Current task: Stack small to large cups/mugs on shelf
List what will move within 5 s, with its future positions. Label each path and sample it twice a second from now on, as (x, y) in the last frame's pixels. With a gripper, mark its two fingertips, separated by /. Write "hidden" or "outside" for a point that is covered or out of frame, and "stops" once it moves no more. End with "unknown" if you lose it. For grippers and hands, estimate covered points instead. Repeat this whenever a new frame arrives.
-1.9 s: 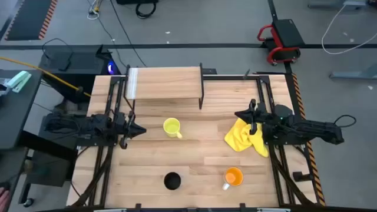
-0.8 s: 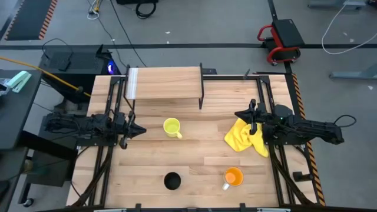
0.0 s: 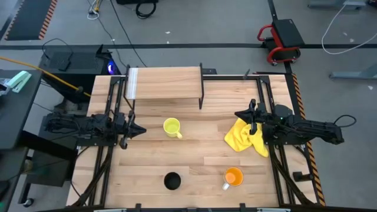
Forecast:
robot's left gripper: (146, 130)/(146, 131) (146, 130)/(146, 131) (144, 119)/(144, 120) (142, 110)/(141, 110) (141, 110)/(141, 110) (150, 110)/(151, 110) (159, 118)/(162, 120) (162, 116)/(165, 118) (163, 119)/(166, 121) (165, 122)/(169, 125) (166, 122)/(169, 124)
robot's right gripper: (235, 113)/(235, 113) (235, 113)/(235, 113) (235, 113)/(235, 113) (242, 103)/(242, 103) (258, 99)/(258, 99) (240, 105)/(239, 105) (232, 116)/(231, 115) (230, 131)/(230, 131) (228, 135)/(228, 135) stops

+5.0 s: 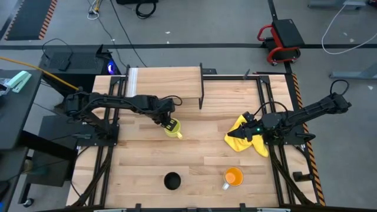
yellow mug: (173, 128) (174, 128) (171, 118) (157, 102) (144, 87) (139, 81) (145, 79) (143, 80) stops
robot's left gripper: (166, 122)/(169, 124) (169, 121)/(169, 121) (165, 109)/(165, 109) (154, 91)/(154, 91) (139, 77)/(139, 78) (136, 72)/(136, 72) (143, 70)/(143, 71) (140, 71)/(140, 71) (139, 71)/(140, 72) (138, 70)/(139, 72) (138, 66)/(140, 70)
robot's right gripper: (228, 134)/(228, 134) (228, 135)/(228, 134) (227, 135)/(227, 135) (227, 135)/(227, 135) (227, 133)/(227, 133) (226, 128)/(226, 128) stops

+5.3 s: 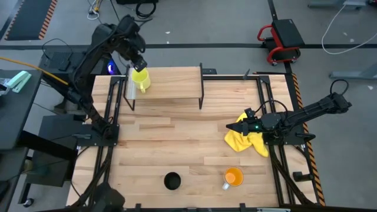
white mug with orange interior: (233, 177) (233, 177) (233, 177) (233, 177) (233, 177) (233, 177) (229, 175) (220, 168) (211, 161) (202, 157) (192, 155)
robot's left gripper: (139, 59)/(142, 63) (149, 69)/(152, 73) (159, 95)/(161, 99) (159, 109)/(161, 113) stops
robot's right gripper: (226, 126)/(226, 126) (226, 126)/(226, 126) (229, 128)/(228, 128) (247, 145)/(247, 145) (249, 172)/(249, 172) (246, 178)/(246, 178) (244, 187)/(244, 187) (232, 179)/(232, 179) (221, 168)/(221, 168) (209, 158)/(209, 158) (201, 154)/(201, 154)

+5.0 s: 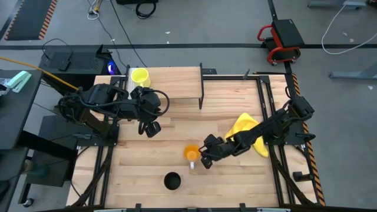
white mug with orange interior: (192, 155) (191, 153) (191, 153) (190, 153) (188, 151) (186, 149) (183, 147) (183, 147) (182, 146) stops
robot's left gripper: (160, 110)/(162, 113) (161, 117)/(162, 120) (167, 134)/(168, 136) (170, 142)/(171, 143) (172, 146)/(173, 147) (173, 143)/(173, 144) stops
robot's right gripper: (201, 154)/(201, 154) (205, 159)/(205, 159) (206, 161)/(206, 161) (202, 159)/(202, 159) (195, 157)/(195, 157) (192, 151)/(192, 151) (194, 158)/(194, 158) (192, 155)/(192, 155) (190, 149)/(190, 149) (191, 154)/(191, 154) (190, 153)/(190, 153)

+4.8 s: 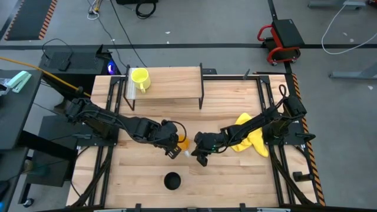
white mug with orange interior: (181, 144) (181, 144) (181, 142) (179, 140) (179, 140) (179, 140) (179, 140) (180, 140) (180, 140) (174, 122) (168, 101)
robot's left gripper: (173, 143)/(173, 144) (173, 141)/(174, 143) (173, 141)/(174, 142) (173, 140)/(174, 141) (172, 134)/(174, 136) (171, 130)/(173, 132) (171, 134)/(174, 137) (174, 134)/(176, 136) (176, 133)/(177, 133) (172, 114)/(172, 115) (165, 88)/(165, 89)
robot's right gripper: (191, 154)/(191, 154) (189, 153)/(189, 153) (187, 147)/(187, 147) (189, 148)/(189, 148) (204, 140)/(204, 140) (208, 145)/(208, 144) stops

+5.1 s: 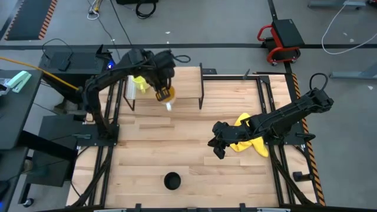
white mug with orange interior: (166, 97) (161, 87) (160, 85) (161, 83) (162, 82) stops
robot's left gripper: (164, 85)/(164, 86) (158, 74)/(158, 75) (161, 72)/(161, 72) (162, 73)/(162, 73) (162, 73)/(162, 73) (161, 72)/(161, 73) (162, 69)/(162, 71) (160, 67)/(161, 71) (152, 58)/(155, 63) (148, 71)/(150, 75) (153, 104)/(155, 108)
robot's right gripper: (208, 145)/(209, 144) (208, 144)/(209, 143) (207, 142)/(208, 140) (207, 140)/(208, 138) (207, 140)/(208, 138) (207, 140)/(208, 138) (207, 140)/(208, 138) (207, 140)/(208, 138) (207, 140)/(208, 138) (208, 143)/(209, 141) (218, 156)/(218, 154)

